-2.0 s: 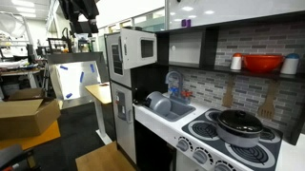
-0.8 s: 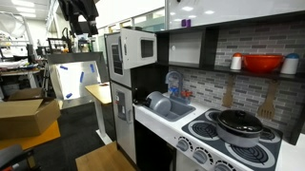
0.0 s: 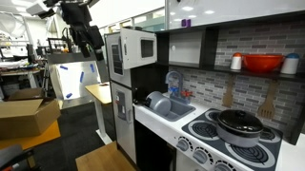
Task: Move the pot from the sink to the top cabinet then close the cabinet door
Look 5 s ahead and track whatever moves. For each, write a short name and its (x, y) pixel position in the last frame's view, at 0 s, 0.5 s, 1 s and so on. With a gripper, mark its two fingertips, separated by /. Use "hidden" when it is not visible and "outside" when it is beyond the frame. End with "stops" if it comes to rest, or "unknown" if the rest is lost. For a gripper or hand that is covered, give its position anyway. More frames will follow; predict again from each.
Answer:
gray microwave-style cabinet door: (139, 48) (139, 48) (139, 48) (139, 48) (139, 48) (141, 48) (144, 48) (149, 48) (151, 48) stops
gripper: (100, 60)/(88, 58) (109, 73)/(98, 69) (113, 82)/(103, 77) (116, 88)/(106, 83) (119, 94)/(110, 88) (127, 94)/(118, 88) (134, 97)/(126, 91) (140, 99)/(130, 93) (144, 102)/(135, 96) (145, 103)/(135, 97) (143, 107)/(134, 101)

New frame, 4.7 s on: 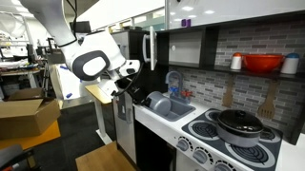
gray pot with black handle: (157, 104) (157, 104) (157, 104) (157, 99) (157, 94) (155, 90) (149, 89) (144, 87) (133, 87) (118, 95) (126, 94)
gripper: (144, 105)/(134, 98) (143, 108)/(135, 102) (141, 107)/(138, 104) (142, 106)/(138, 104) (142, 99)/(138, 96) (142, 91)/(138, 89) (139, 88)/(134, 86) (123, 87)/(119, 84) (109, 83)/(105, 80) (93, 86)/(89, 83) (92, 88)/(89, 83)

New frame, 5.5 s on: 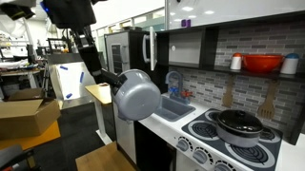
gray pot with black handle: (134, 94) (150, 77) (164, 62) (188, 49) (184, 50) (176, 51) (172, 49) (170, 46) (168, 45) (169, 45) (173, 49)
gripper: (101, 82)/(99, 77) (117, 64)/(115, 57) (134, 49)/(132, 40) (160, 31)/(157, 20) (158, 36)/(157, 24) (150, 40)/(149, 27) (146, 40)/(145, 28) (146, 40)/(144, 28) (145, 41)/(142, 29) (148, 42)/(146, 31) (156, 45)/(153, 35)

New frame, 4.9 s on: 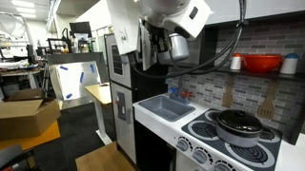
gray pot with black handle: (173, 49) (175, 49) (177, 49) (177, 49) (178, 49) (178, 49) (177, 50) (177, 52) stops
gripper: (155, 45)/(152, 35) (160, 43)/(157, 33) (163, 46)/(160, 37) (164, 48)/(162, 39) (165, 47)/(163, 39) (167, 49)/(165, 40) (169, 51)/(166, 43) (169, 51)/(167, 43) (169, 51)/(166, 43) (172, 55)/(166, 37) (175, 56)/(169, 36)

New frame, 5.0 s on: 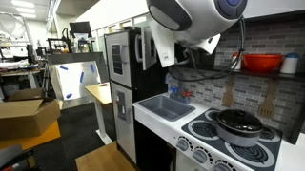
gripper: (175, 56)/(169, 36) (179, 54)/(174, 33) (171, 54)/(166, 30) (153, 54)/(145, 28) (137, 51)/(126, 30) (126, 52)/(112, 36) (123, 56)/(105, 47) (123, 54)/(104, 47) (120, 49)/(100, 43) (120, 46)/(101, 43) (128, 50)/(110, 49)

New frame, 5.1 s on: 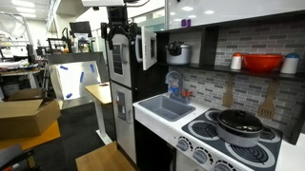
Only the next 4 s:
gray microwave-style cabinet door: (148, 48) (150, 48) (159, 48) (165, 48) (169, 48) (172, 48) (175, 47) stops
gripper: (131, 51)/(112, 50) (139, 52)/(120, 53) (153, 52)/(133, 54) (159, 51)/(141, 55) (165, 51)/(147, 55) (169, 52)/(151, 57) (176, 51)/(158, 56) (178, 51)/(160, 56) (179, 51)/(161, 56)

